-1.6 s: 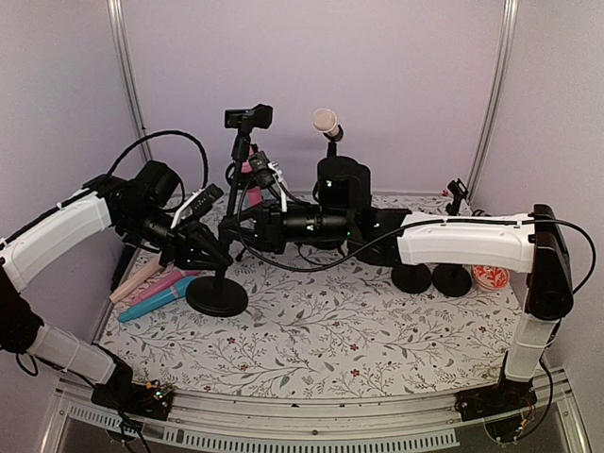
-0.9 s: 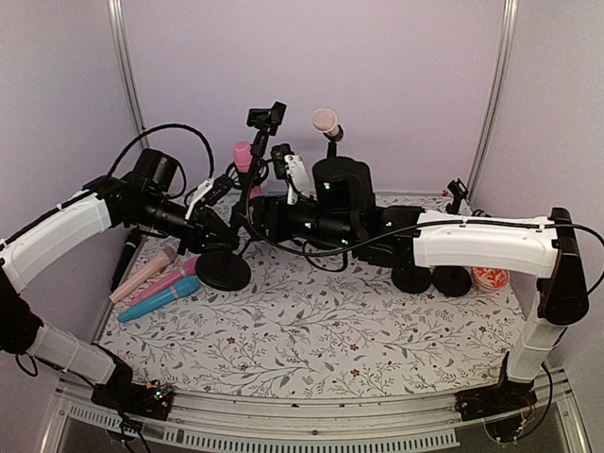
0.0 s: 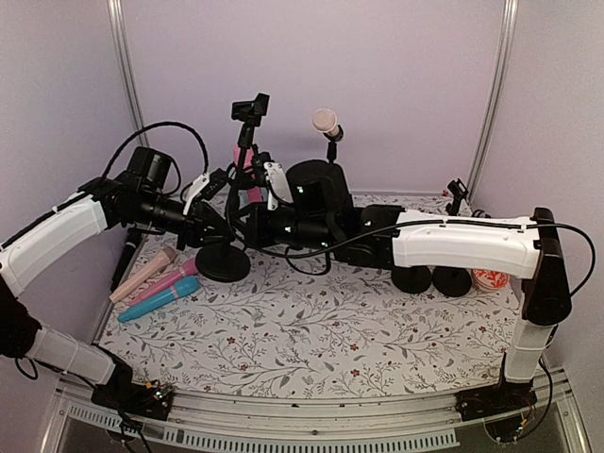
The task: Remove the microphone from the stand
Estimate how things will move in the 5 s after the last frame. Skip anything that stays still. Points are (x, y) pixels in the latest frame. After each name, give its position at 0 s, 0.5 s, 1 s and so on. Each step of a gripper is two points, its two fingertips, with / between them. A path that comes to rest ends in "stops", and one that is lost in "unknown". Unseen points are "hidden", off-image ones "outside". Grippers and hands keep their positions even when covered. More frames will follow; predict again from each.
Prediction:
robot's left gripper: (234, 232)/(234, 236) (235, 237)/(235, 241) (235, 239)/(234, 243) (233, 242)/(233, 246) (233, 239)/(232, 243) (233, 236)/(232, 240) (233, 236)/(232, 240) (231, 234)/(230, 238) (232, 238)/(231, 242) (230, 240)/(230, 244) (226, 248)/(223, 251)
robot's right gripper: (230, 220)/(230, 220) (213, 218)/(226, 215) (219, 211)/(224, 210) (209, 210)/(223, 209) (229, 233)/(231, 233) (226, 224)/(235, 223) (227, 221)/(236, 218) (224, 214)/(232, 212) (220, 209)/(229, 207) (219, 210)/(227, 208) (215, 219)/(219, 216)

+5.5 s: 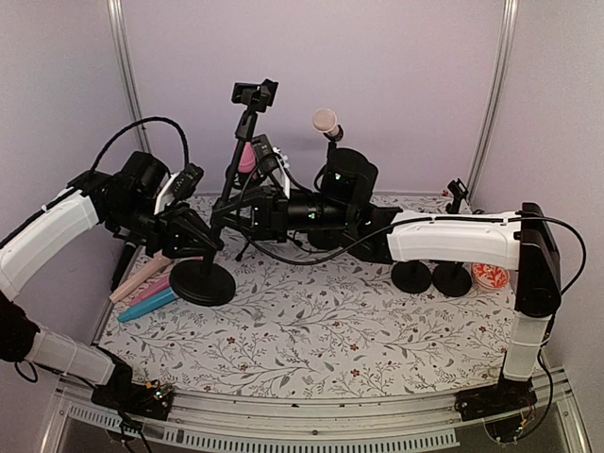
black microphone stand with round base: (223, 204) (239, 196) (237, 190) (237, 190) (231, 195) (211, 198) (211, 200) (219, 196) (226, 187) stops
robot's left gripper: (221, 246)/(217, 250) (230, 229)/(229, 234) (231, 222)/(231, 226) (231, 221)/(231, 225) (225, 236)/(224, 240) (217, 246)/(212, 249) (220, 250)/(214, 254) (228, 241)/(225, 246) (231, 229)/(230, 233) stops
robot's right gripper: (212, 220)/(212, 215) (227, 198)/(253, 198) (223, 200)/(244, 201) (223, 201)/(231, 200) (216, 214)/(222, 212) (203, 220)/(202, 216) (202, 225)/(198, 220) (217, 185)/(239, 180) (206, 196)/(229, 191) (212, 200)/(222, 199) (207, 204)/(215, 201)

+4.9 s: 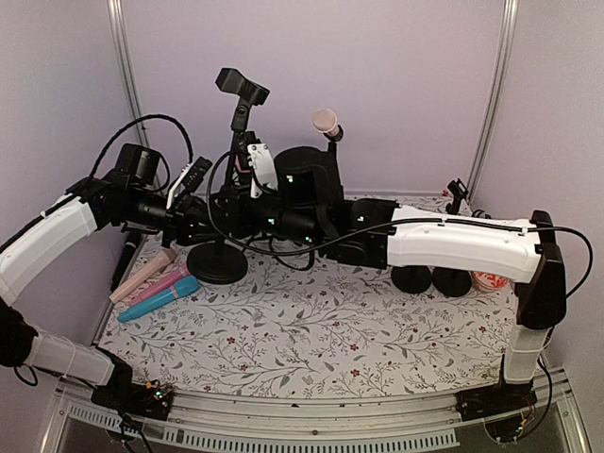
black microphone stand with round base: (227, 185) (220, 189) (212, 191) (215, 189) (222, 187) (230, 184) (233, 183) (226, 183) (204, 186) (190, 189) (199, 188)
robot's left gripper: (230, 229)/(228, 233) (225, 236)/(221, 239) (218, 245)/(212, 248) (220, 246)/(214, 250) (226, 234)/(222, 239) (231, 224)/(230, 228) (231, 222)/(231, 226) (229, 224)/(228, 228) (216, 234)/(211, 238) (209, 240)/(203, 244) (219, 238)/(215, 242)
robot's right gripper: (208, 202)/(217, 200) (198, 208)/(204, 204) (188, 217)/(189, 213) (188, 225)/(183, 215) (206, 202)/(228, 192) (211, 203)/(233, 197) (220, 199)/(228, 197) (213, 199)/(221, 197) (193, 205)/(196, 202) (182, 212)/(180, 208) (198, 214)/(200, 205)

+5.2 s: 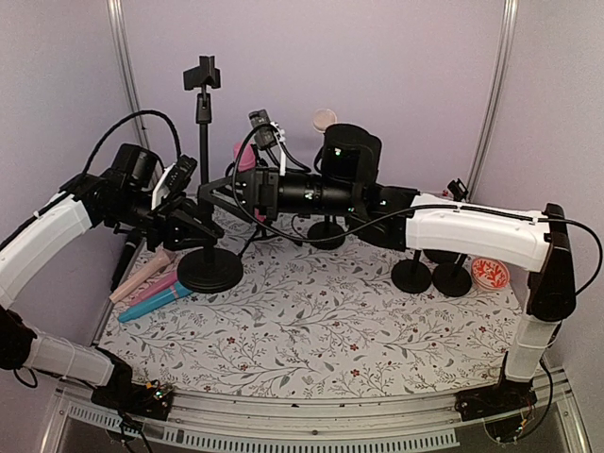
black microphone stand with round base: (205, 187) (209, 184) (213, 180) (216, 178) (213, 183) (206, 180) (215, 173) (226, 167) (225, 165) (221, 166) (204, 165)
robot's left gripper: (220, 233)/(217, 238) (227, 220)/(226, 224) (227, 218)/(226, 223) (226, 219)/(225, 223) (220, 228)/(217, 231) (208, 231)/(201, 234) (217, 216)/(213, 221) (222, 202)/(222, 206) (223, 200)/(222, 204) (221, 204)/(220, 208) (210, 214)/(205, 218)
robot's right gripper: (201, 195)/(215, 190) (198, 198)/(222, 190) (201, 193)/(220, 188) (203, 190)/(212, 188) (195, 199)/(200, 197) (190, 203)/(188, 198) (196, 177)/(217, 174) (210, 193)/(232, 190) (210, 176)/(223, 175) (210, 180)/(217, 179) (198, 188)/(199, 186)

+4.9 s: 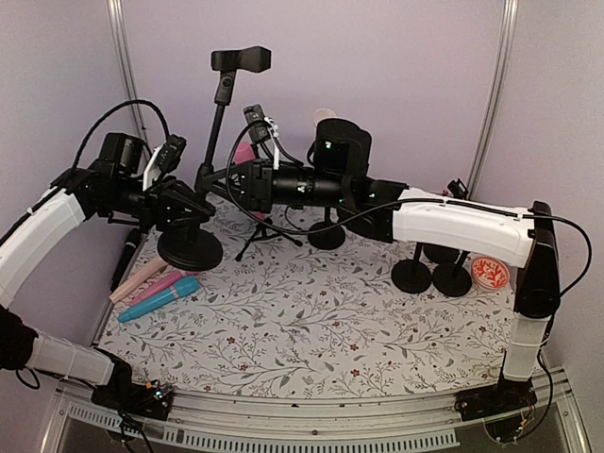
black microphone stand with round base: (208, 166) (188, 162) (203, 167) (219, 169) (221, 167) (221, 168) (214, 170) (210, 174) (210, 177) (225, 176) (228, 165)
robot's left gripper: (214, 213)/(210, 217) (204, 218)/(198, 224) (210, 217)/(205, 222) (221, 212)/(219, 217) (222, 208)/(220, 212) (222, 208)/(220, 213) (219, 214)/(216, 218) (208, 224)/(202, 227) (210, 227)/(204, 231) (223, 218)/(220, 222) (227, 203)/(226, 208)
robot's right gripper: (201, 187)/(204, 185) (196, 195)/(196, 194) (186, 190)/(195, 181) (198, 196)/(219, 192) (202, 187)/(224, 184) (207, 178)/(216, 177) (201, 185)/(207, 183) (194, 196)/(193, 192) (199, 204)/(192, 195) (208, 176)/(230, 174) (208, 172)/(218, 173)

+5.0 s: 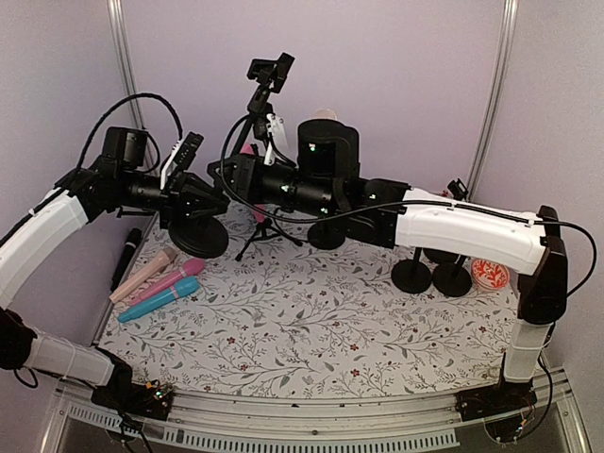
black microphone stand with round base: (228, 164) (223, 163) (216, 174) (210, 180) (216, 162) (225, 153) (224, 149) (224, 150) (215, 149) (201, 149) (190, 153)
robot's left gripper: (227, 202)/(226, 207) (223, 202)/(223, 206) (216, 228)/(210, 232) (210, 241)/(202, 243) (214, 211)/(208, 215) (226, 198)/(224, 203) (224, 190)/(223, 195) (224, 189)/(224, 193) (218, 194)/(216, 198) (207, 206)/(202, 210) (198, 219)/(190, 223)
robot's right gripper: (208, 172)/(216, 172) (201, 171)/(208, 171) (190, 192)/(191, 188) (185, 204)/(180, 198) (206, 166)/(225, 162) (202, 161)/(232, 159) (202, 165)/(226, 166) (208, 165)/(217, 166) (195, 169)/(202, 168) (181, 180)/(185, 175) (170, 191)/(170, 184)

